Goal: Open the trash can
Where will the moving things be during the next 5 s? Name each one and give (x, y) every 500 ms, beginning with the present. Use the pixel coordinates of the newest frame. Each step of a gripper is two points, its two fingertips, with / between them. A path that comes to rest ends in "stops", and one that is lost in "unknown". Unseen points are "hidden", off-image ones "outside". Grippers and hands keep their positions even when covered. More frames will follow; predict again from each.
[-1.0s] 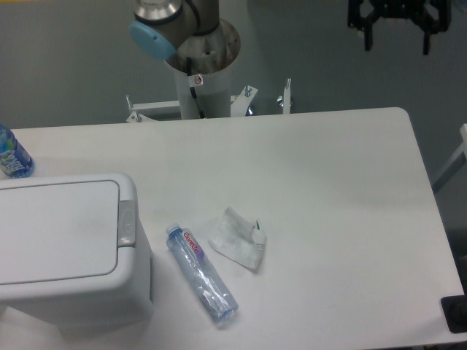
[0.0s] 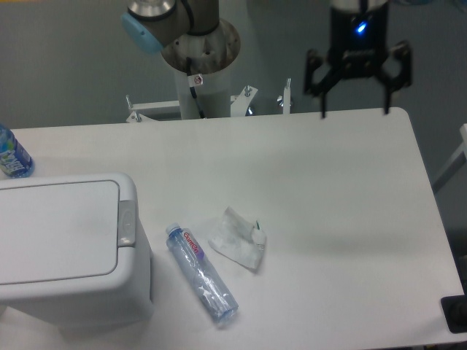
gripper: (390, 108)/(332, 114) (296, 173)/(240, 176) (216, 218)/(157, 214) (185, 224)/(126, 217) (182, 229)/(124, 222) (184, 232)/(126, 224) (184, 232)/(126, 225) (184, 234)/(127, 227) (185, 234)/(127, 227) (186, 234)/(129, 228) (193, 233)/(136, 227)

